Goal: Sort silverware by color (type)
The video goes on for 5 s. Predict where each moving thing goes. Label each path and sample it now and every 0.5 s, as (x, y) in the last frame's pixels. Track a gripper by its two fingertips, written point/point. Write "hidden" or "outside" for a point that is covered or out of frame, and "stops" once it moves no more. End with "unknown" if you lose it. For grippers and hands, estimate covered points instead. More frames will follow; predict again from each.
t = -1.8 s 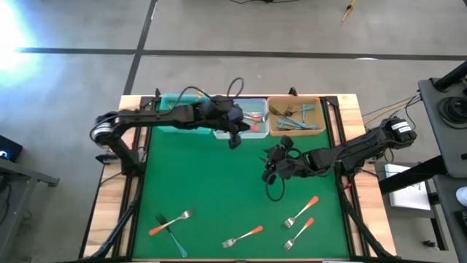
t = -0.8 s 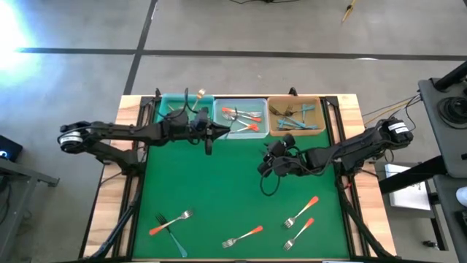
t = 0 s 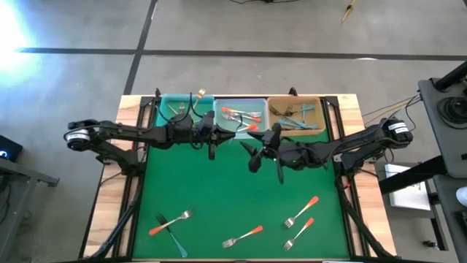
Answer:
black fork with blue handle: (236, 129) (238, 130) (242, 131) (242, 131) (244, 132) (247, 136) (256, 149) stops
robot's left gripper: (235, 135)/(235, 135) (236, 136)/(236, 136) (241, 136)/(241, 136) (241, 137)/(241, 137) (246, 135)/(246, 135) (245, 136)/(245, 136) (232, 154)/(232, 154) (219, 158)/(219, 158) (216, 161)/(216, 161) stops
robot's right gripper: (242, 141)/(248, 132) (241, 135)/(247, 128) (241, 133)/(247, 125) (241, 129)/(248, 122) (243, 127)/(246, 123) (246, 123)/(246, 123) (258, 147)/(259, 145) (254, 155)/(256, 149) (254, 148)/(256, 145) (255, 150)/(258, 144) (259, 156)/(259, 156)

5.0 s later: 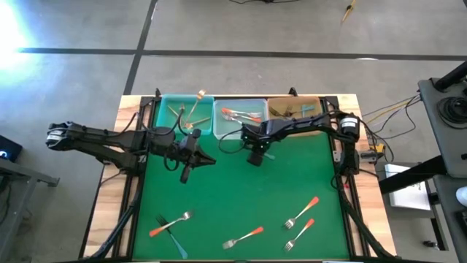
black fork with blue handle: (258, 151) (284, 138) (294, 132) stops
silver fork with orange handle: (302, 213) (302, 214) (302, 214) (302, 214) (302, 214) (302, 214) (302, 214) (287, 198) (261, 153) (246, 132) (242, 128)
robot's left gripper: (215, 162)/(215, 162) (215, 163)/(215, 163) (216, 159)/(216, 159) (216, 157)/(216, 157) (218, 160)/(218, 160) (222, 170)/(222, 170) (224, 178)/(224, 178) (224, 178)/(224, 178) (221, 191)/(221, 191) (217, 200)/(217, 200) (216, 200)/(216, 200)
robot's right gripper: (259, 156)/(259, 156) (265, 153)/(265, 153) (297, 116)/(298, 116) (299, 133)/(302, 130) (303, 190)/(302, 186) (301, 215)/(300, 210) (302, 215)/(301, 211) (293, 208)/(293, 208) (260, 153)/(260, 153) (245, 117)/(245, 116) (251, 150)/(253, 144)

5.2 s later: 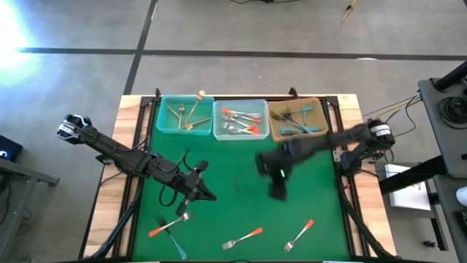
silver fork with orange handle: (298, 236) (298, 236) (298, 236) (298, 236) hidden hidden hidden hidden hidden hidden (242, 131)
robot's right gripper: (273, 193)/(273, 187) (293, 234)/(291, 227) (296, 243)/(294, 238) (301, 241)/(299, 236) (299, 237)/(297, 232) (293, 237)/(293, 236) (279, 210)/(279, 210) (241, 147)/(241, 147) (240, 113)/(240, 112) (241, 145)/(243, 141) (253, 200)/(252, 195)

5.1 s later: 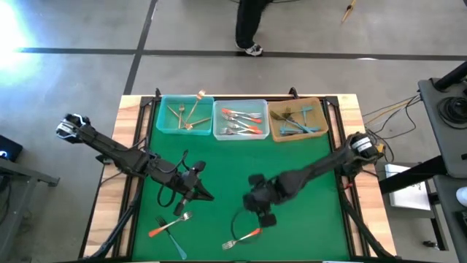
silver fork with orange handle: (242, 238) (243, 238) (244, 238) (240, 220) (236, 202) (239, 149) (243, 120) stops
robot's left gripper: (213, 200)/(213, 200) (213, 208)/(213, 208) (211, 211)/(211, 211) (211, 211)/(211, 211) (209, 212)/(209, 212) (207, 213)/(207, 213) (207, 213)/(207, 213) (200, 208)/(200, 208) (187, 221)/(187, 221) (179, 226)/(179, 226) (180, 222)/(180, 222)
robot's right gripper: (253, 207)/(252, 202) (245, 233)/(243, 228) (244, 240)/(243, 236) (243, 233)/(243, 233) (235, 223)/(235, 223) (229, 147)/(229, 147) (241, 119)/(241, 119) (242, 123)/(243, 120) (253, 138)/(255, 133) (253, 144)/(255, 139) (249, 143)/(251, 137)

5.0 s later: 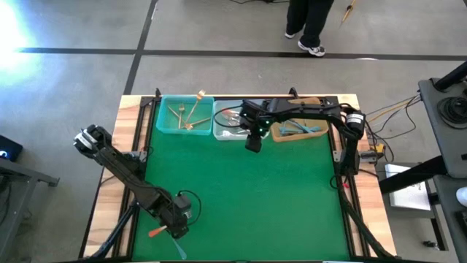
silver fork with orange handle: (171, 224) (171, 224) (171, 224) (171, 224) (172, 221) (181, 209) (193, 172) (197, 131) (216, 125) (234, 119) (238, 122)
robot's left gripper: (180, 222)/(180, 222) (175, 220)/(175, 220) (178, 220)/(180, 222) (173, 222)/(177, 227) (174, 223)/(175, 223) (184, 213)/(184, 213) (195, 170)/(195, 170) (197, 129)/(197, 129) (226, 107)/(226, 107) (239, 117)/(239, 117) (235, 114)/(236, 117)
robot's right gripper: (249, 143)/(251, 137) (243, 140)/(244, 134) (242, 139)/(244, 134) (242, 139)/(243, 134) (241, 139)/(243, 134) (241, 139)/(243, 134) (235, 133)/(237, 128) (246, 109)/(249, 104) (261, 103)/(264, 98) stops

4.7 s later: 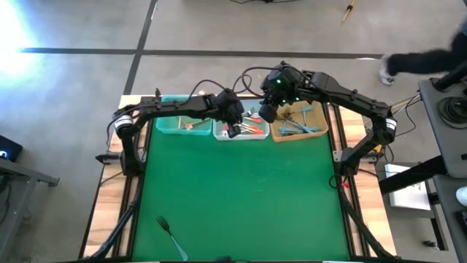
black fork with blue handle: (173, 238) (173, 238) (173, 238) (173, 238) (173, 238) hidden hidden (186, 226) (203, 206) (209, 198) (211, 201)
robot's left gripper: (241, 119)/(241, 119) (230, 118)/(232, 123) (199, 152)/(205, 161) (169, 200)/(179, 205) (166, 231)/(179, 233) (169, 240)/(181, 241) (174, 237)/(182, 237) (186, 231)/(186, 231) (205, 207)/(205, 207) (210, 196)/(210, 196) (218, 214)/(218, 214)

